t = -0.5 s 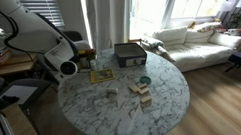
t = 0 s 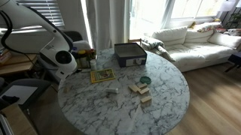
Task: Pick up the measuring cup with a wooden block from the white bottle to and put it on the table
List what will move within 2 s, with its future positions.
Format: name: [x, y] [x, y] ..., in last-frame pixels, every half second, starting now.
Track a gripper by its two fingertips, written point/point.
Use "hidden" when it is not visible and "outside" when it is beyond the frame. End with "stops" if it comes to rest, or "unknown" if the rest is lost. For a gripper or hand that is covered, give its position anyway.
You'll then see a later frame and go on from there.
gripper: [74, 73]/[74, 73] [75, 76]/[75, 76] [72, 78]/[78, 76] [65, 76]/[76, 68] [58, 72]/[67, 63]

